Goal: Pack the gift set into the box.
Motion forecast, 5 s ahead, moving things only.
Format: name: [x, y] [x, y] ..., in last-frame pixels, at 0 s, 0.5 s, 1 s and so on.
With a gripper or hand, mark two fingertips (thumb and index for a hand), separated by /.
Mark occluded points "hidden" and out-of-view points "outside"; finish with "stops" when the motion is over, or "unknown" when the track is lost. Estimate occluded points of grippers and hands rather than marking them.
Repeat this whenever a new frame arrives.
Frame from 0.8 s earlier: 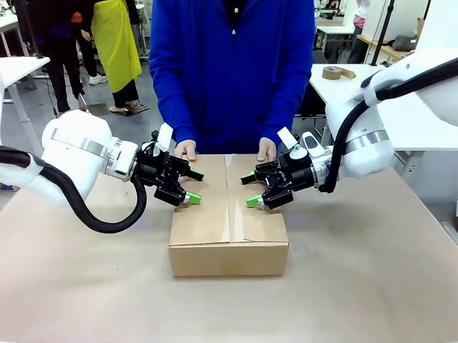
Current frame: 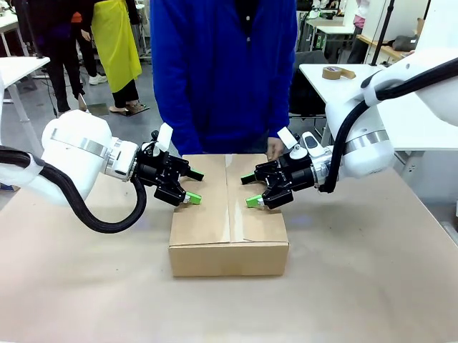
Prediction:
brown tape roll: [332, 73] [332, 73] [334, 73] [336, 72] [294, 90] [252, 108] [248, 114] [239, 125] [233, 133] stops
brown tape strip: [346, 73] [346, 73] [351, 67] [356, 61] [299, 75] [242, 89] [242, 114] [239, 175] [232, 194] [231, 190] [230, 191]
hand on the left: outside outside outside [292, 107]/[288, 113] [266, 102]/[262, 105] [241, 97]/[237, 98] [231, 128]/[228, 134] [234, 230]/[225, 236] [235, 265]/[229, 272] [242, 252]/[236, 264] [246, 223]/[238, 246]
hand on the right: [269, 158]/[275, 161] [299, 106]/[304, 109] [317, 88]/[324, 89] [336, 69]/[344, 69] [292, 81]/[299, 89] [248, 92]/[253, 108] [248, 97]/[248, 111] [237, 114]/[245, 129] [232, 125]/[241, 143] [229, 130]/[240, 147] [227, 131]/[240, 148]

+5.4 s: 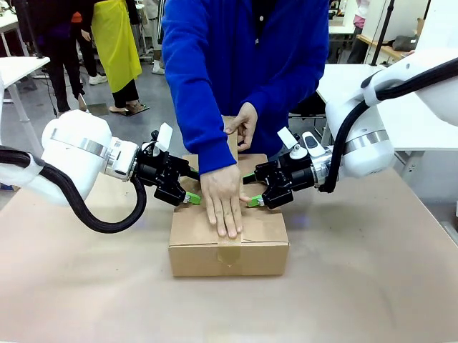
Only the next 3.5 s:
brown tape roll: [231, 133] [231, 141] [232, 150] [251, 150] [275, 148] [289, 160] hidden [292, 161]
brown tape strip: [230, 191] [230, 196] [230, 201] [230, 205] [230, 209] stops
hand on the left: [250, 201]/[240, 232] [244, 179]/[237, 205] [238, 158]/[235, 178] [236, 155]/[233, 171] [236, 157]/[231, 169] [232, 150]/[227, 155] outside outside
hand on the right: [226, 131]/[239, 149] [230, 138]/[238, 150] [234, 145]/[238, 151] [251, 144]/[253, 151] [271, 141]/[272, 150] [285, 152]/[284, 159] outside [284, 161]/[290, 165]
robot's left gripper: [201, 201]/[203, 178] [201, 202]/[203, 178] [200, 202]/[203, 178] [201, 201]/[203, 178] [201, 201]/[204, 178] [201, 201]/[204, 178] [188, 180]/[195, 152] [96, 183]/[105, 149]
robot's right gripper: [242, 183]/[246, 202] [242, 183]/[246, 203] [242, 183]/[246, 203] [242, 183]/[246, 203] [242, 183]/[246, 202] [242, 183]/[246, 202] [250, 162]/[256, 184] [364, 154]/[364, 174]

